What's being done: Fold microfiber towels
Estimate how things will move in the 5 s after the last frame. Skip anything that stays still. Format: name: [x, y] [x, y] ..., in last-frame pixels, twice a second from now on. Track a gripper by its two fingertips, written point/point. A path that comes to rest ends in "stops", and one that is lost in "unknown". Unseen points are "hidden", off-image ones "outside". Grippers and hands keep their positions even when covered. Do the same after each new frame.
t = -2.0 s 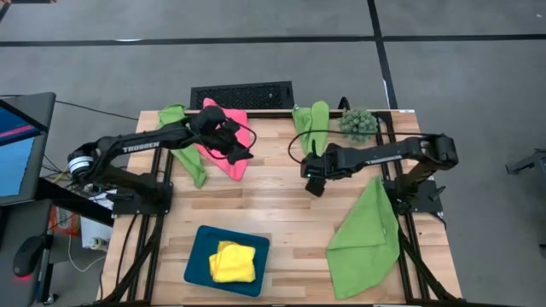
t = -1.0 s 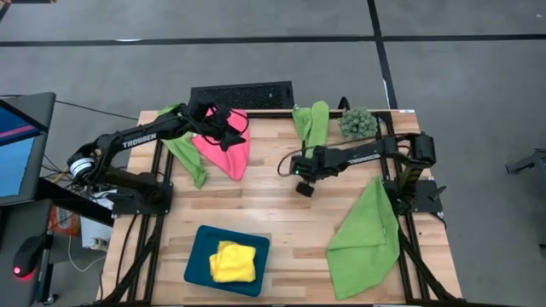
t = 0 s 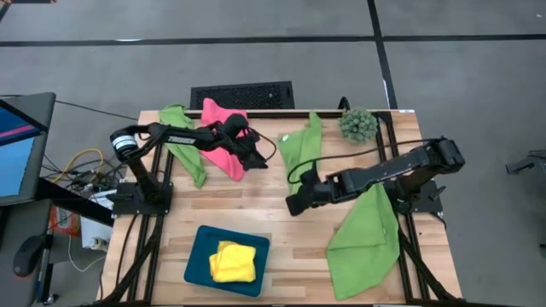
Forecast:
robot's left gripper: [266, 162]/[267, 167] [264, 168]/[266, 173] [258, 177]/[259, 181] [255, 180]/[256, 184] [255, 180]/[256, 184] [254, 180]/[255, 185] [255, 180]/[256, 184] [271, 162]/[273, 168] [275, 172]/[278, 180] [268, 176]/[272, 184] [269, 176]/[274, 185]
robot's right gripper: [294, 200]/[298, 199] [300, 159]/[304, 149] [294, 157]/[289, 147] [292, 158]/[286, 149] [292, 160]/[288, 153] [286, 157]/[285, 154] [287, 151]/[287, 151] [299, 127]/[299, 127] stops

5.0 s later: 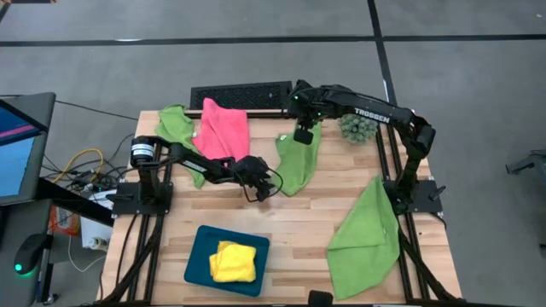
green microfiber towel: [298, 158] [297, 157] [294, 146] [288, 110] [284, 88] [280, 106] [282, 130] [286, 159] [286, 155] [285, 152] [284, 150]
robot's left gripper: [269, 176]/[274, 185] [272, 185]/[273, 185] [263, 163]/[263, 163] [245, 95]/[245, 95] [238, 48]/[238, 48] [241, 89]/[241, 89] [249, 140]/[249, 140] [254, 183]/[254, 183] [248, 160]/[248, 160] [249, 139]/[249, 139] [246, 135]/[246, 135]
robot's right gripper: [299, 123]/[299, 123] [299, 126]/[299, 126] [307, 110]/[307, 110] [307, 71]/[307, 71] [324, 34]/[324, 34] [320, 85]/[320, 85] [319, 138]/[319, 138] [330, 178]/[330, 178] [320, 158]/[320, 158] [325, 134]/[325, 134] [320, 135]/[320, 135]

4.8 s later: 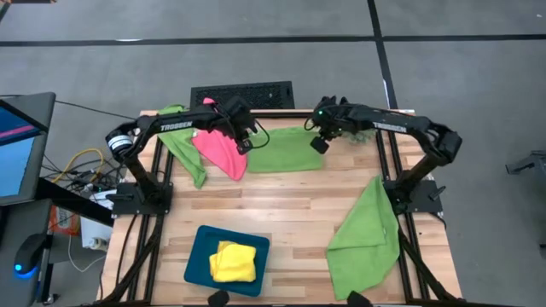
robot's left gripper: [248, 137]/[248, 137] [247, 135]/[247, 135] [244, 132]/[245, 134] [246, 130]/[250, 138] [256, 150]/[257, 154] stops
robot's right gripper: [321, 134]/[321, 134] [322, 129]/[322, 129] [319, 128]/[322, 126] [314, 132]/[319, 125] [318, 130]/[322, 123] [312, 130]/[315, 122] [312, 128]/[314, 123] [312, 128]/[314, 123] [311, 129]/[314, 121] [312, 128]/[314, 122] [313, 124]/[313, 123]

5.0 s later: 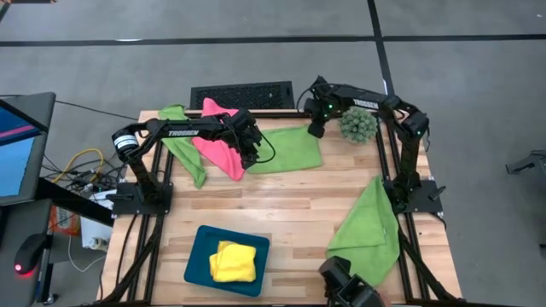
robot's left gripper: [257, 153]/[258, 157] [257, 153]/[258, 157] [258, 152]/[259, 157] [258, 152]/[259, 157] [258, 152]/[259, 157] [260, 152]/[261, 157] [261, 170]/[261, 171] [260, 169]/[260, 169] [254, 173]/[254, 173] [253, 175]/[253, 176] [252, 180]/[252, 180]
robot's right gripper: [313, 124]/[313, 123] [314, 132]/[318, 124] [312, 129]/[314, 124] [313, 126]/[313, 126] [320, 123]/[320, 123] [319, 121]/[322, 116] [316, 146]/[317, 144] [316, 136]/[316, 135] [320, 150]/[320, 150] [321, 157]/[321, 156] [324, 168]/[324, 168]

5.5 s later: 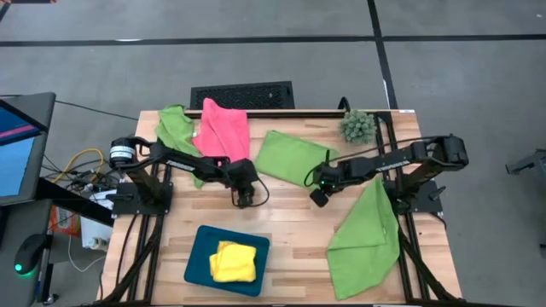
green microfiber towel: [296, 160] [296, 160] [296, 160] [294, 162] [292, 165] [291, 168] [289, 175] [286, 182] stops
robot's left gripper: [250, 194]/[250, 194] [261, 165]/[261, 165] [259, 172]/[259, 172] [256, 182]/[256, 182] [260, 174]/[260, 174] [256, 185]/[256, 185] [252, 195]/[252, 195] [244, 190]/[243, 195] [245, 191]/[241, 201] stops
robot's right gripper: [322, 189]/[322, 189] [321, 189]/[322, 188] [321, 189]/[322, 188] [318, 191]/[319, 190] [317, 191]/[318, 191] [319, 199]/[319, 199] [320, 206]/[320, 205] [316, 199]/[320, 192] [316, 213]/[320, 203] stops

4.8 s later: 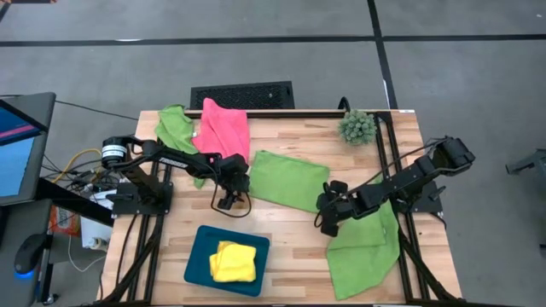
green microfiber towel: [287, 182] [287, 182] [287, 182] [287, 182] [287, 182] [287, 180] [288, 177] [290, 173] stops
robot's left gripper: [247, 192]/[243, 202] [246, 193]/[243, 201] [246, 192]/[243, 200] [246, 192]/[244, 196] [245, 192]/[245, 192] [248, 185]/[248, 185] [254, 164]/[254, 164] [253, 161]/[253, 161] [257, 156]/[257, 156] [260, 152]/[261, 156] [265, 152]/[265, 155]
robot's right gripper: [318, 214]/[320, 204] [320, 214]/[321, 205] [319, 214]/[320, 205] [320, 212]/[320, 209] [321, 211]/[321, 211] [318, 208]/[318, 208] [326, 187]/[326, 187] [328, 172]/[329, 171] [334, 172]/[334, 171] [334, 169]/[337, 166] [317, 163]/[320, 159]

